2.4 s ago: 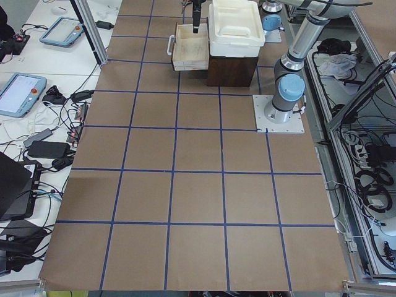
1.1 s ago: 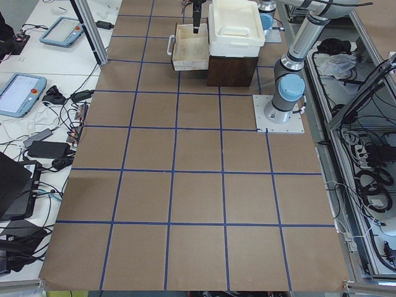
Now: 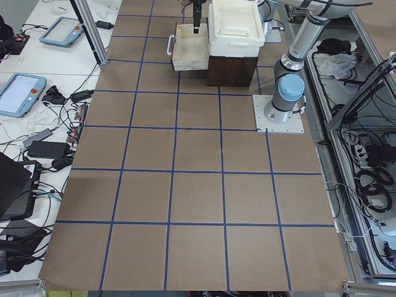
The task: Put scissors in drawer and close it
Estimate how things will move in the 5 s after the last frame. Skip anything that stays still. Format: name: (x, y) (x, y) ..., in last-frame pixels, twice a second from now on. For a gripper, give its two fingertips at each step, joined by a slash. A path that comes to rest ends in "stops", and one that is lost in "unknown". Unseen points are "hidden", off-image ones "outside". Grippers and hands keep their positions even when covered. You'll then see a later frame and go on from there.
robot's right gripper: outside (187, 2)/(176, 0) (188, 4)/(177, 4) (189, 5)/(178, 5) (190, 5)/(180, 5) (189, 6)/(183, 6) (187, 4)/(183, 4) outside outside outside (188, 13)/(183, 12)

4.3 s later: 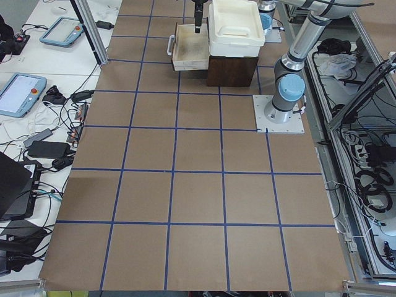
orange-handled scissors: hidden hidden hidden (192, 33) (192, 37) (193, 42) (193, 45) stops
robot's right gripper: outside (186, 9)/(181, 7) (193, 21)/(188, 20) (196, 33)/(191, 32) (197, 39)/(191, 38) (197, 42)/(192, 42) (197, 44)/(191, 44) (200, 35)/(187, 34) (198, 15)/(182, 13) outside outside

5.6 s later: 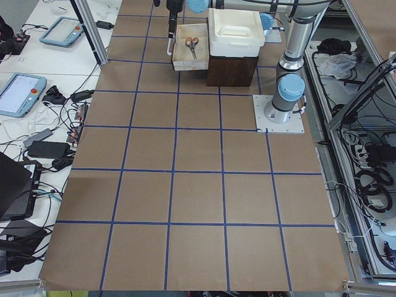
orange-handled scissors: (192, 46) (192, 46) (192, 46) (192, 46) (192, 46) (192, 46) (192, 46) (193, 46) (196, 45) (199, 45) (205, 45)
wooden drawer with white handle: (190, 47) (190, 47) (190, 47) (190, 47) (190, 47) (190, 47) (190, 47) (191, 47) (194, 47) (198, 46) (204, 46)
robot's left gripper: (171, 39)/(172, 27) (159, 45)/(160, 34) (157, 51)/(158, 40) (163, 55)/(163, 45) (160, 59)/(160, 48) (163, 62)/(163, 52) (165, 64)/(164, 54) (167, 63)/(167, 54) (171, 60)/(171, 50) (175, 56)/(174, 47) (181, 57)/(181, 48)

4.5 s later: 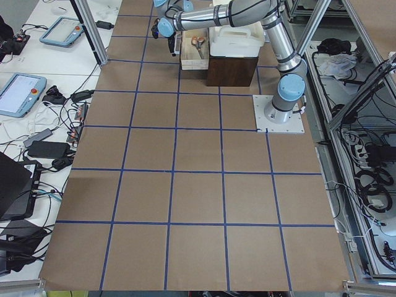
wooden drawer with white handle: (197, 46) (204, 46) (210, 46) (216, 46) (219, 46) (221, 46) stops
robot's left gripper: (174, 57)/(174, 48) (181, 57)/(181, 48) (187, 58)/(187, 50) (193, 57)/(192, 48) (198, 53)/(198, 45) (202, 51)/(202, 43) (202, 51)/(202, 43) (197, 52)/(199, 45) (192, 44)/(194, 36) (191, 25)/(192, 15) (195, 23)/(194, 12)

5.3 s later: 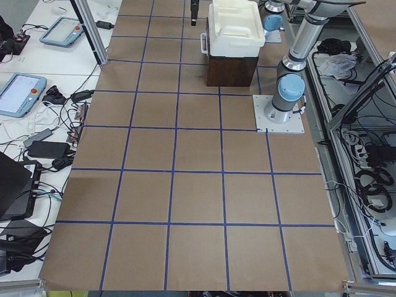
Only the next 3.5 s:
robot's left gripper: (194, 26)/(194, 15) (194, 32)/(192, 19) (196, 34)/(195, 22) (199, 34)/(197, 23) (191, 35)/(192, 23) stops

